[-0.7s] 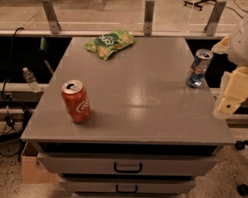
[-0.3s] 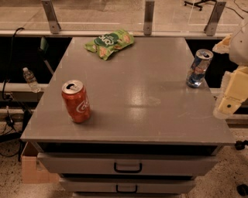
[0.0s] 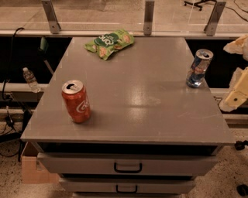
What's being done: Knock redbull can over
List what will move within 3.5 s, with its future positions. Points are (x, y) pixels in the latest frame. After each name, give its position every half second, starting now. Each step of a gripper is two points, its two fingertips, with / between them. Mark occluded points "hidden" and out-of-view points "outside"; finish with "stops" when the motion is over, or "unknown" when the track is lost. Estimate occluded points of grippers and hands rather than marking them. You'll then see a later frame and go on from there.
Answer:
blue and silver Red Bull can: (200, 68) (200, 68) (200, 68) (197, 71) (188, 78) (179, 85) (175, 89) (174, 91)
robot gripper: (223, 108)/(225, 49) (223, 94)/(225, 51) (213, 89)/(215, 54) (200, 85)/(201, 54) (190, 80)/(187, 45) (180, 74)/(172, 36) (184, 70)/(179, 34) (196, 68)/(195, 34)

